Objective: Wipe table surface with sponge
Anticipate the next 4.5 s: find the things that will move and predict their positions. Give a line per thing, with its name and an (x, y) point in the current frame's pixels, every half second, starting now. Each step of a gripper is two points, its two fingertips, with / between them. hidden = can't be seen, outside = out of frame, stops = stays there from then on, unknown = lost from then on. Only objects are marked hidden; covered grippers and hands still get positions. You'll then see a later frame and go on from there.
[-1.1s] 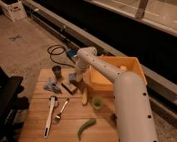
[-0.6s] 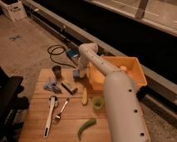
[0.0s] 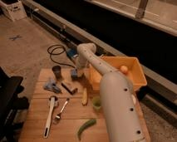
blue sponge: (75, 73) (73, 77) (77, 77) (76, 74) (73, 75) (74, 77) (75, 74) (72, 75) (74, 77) (77, 73)
robot's right gripper: (77, 73)/(77, 73) (76, 76)/(76, 76) (80, 77)/(80, 76) (78, 73)/(78, 72) (76, 75)/(75, 74) (79, 77)/(79, 76) (79, 74)/(79, 73) (75, 75)/(74, 74) (77, 78)/(77, 77) (79, 73)/(79, 73)

